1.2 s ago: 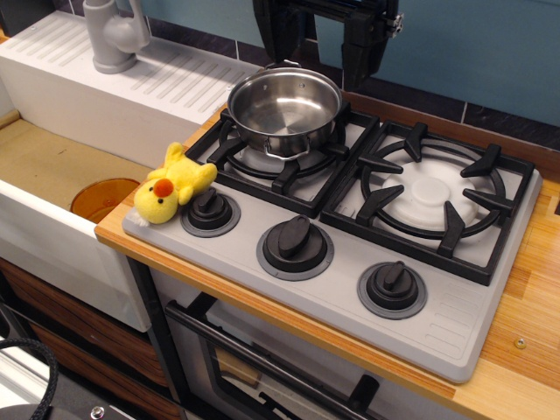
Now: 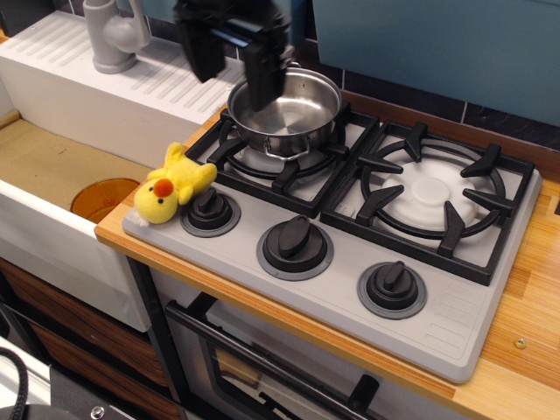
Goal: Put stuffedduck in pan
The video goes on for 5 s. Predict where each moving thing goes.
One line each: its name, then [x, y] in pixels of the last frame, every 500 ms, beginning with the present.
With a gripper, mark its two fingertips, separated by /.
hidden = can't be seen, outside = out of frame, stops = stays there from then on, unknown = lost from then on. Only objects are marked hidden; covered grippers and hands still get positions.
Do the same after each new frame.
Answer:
yellow stuffed duck: [173, 185] [173, 185] [173, 185] [168, 189] [160, 186] [157, 178] [172, 117] [204, 48] [270, 18] [289, 56] [276, 86]
black robot gripper: [207, 79]/[263, 104] [176, 108]/[227, 137] [164, 134]/[210, 166] [157, 161]/[199, 192] [148, 174]/[185, 201] [151, 180]/[179, 199] [170, 129]/[195, 145] [203, 68]/[226, 81] [267, 41]/[290, 50] [268, 28]/[312, 50] [270, 28]/[325, 57]

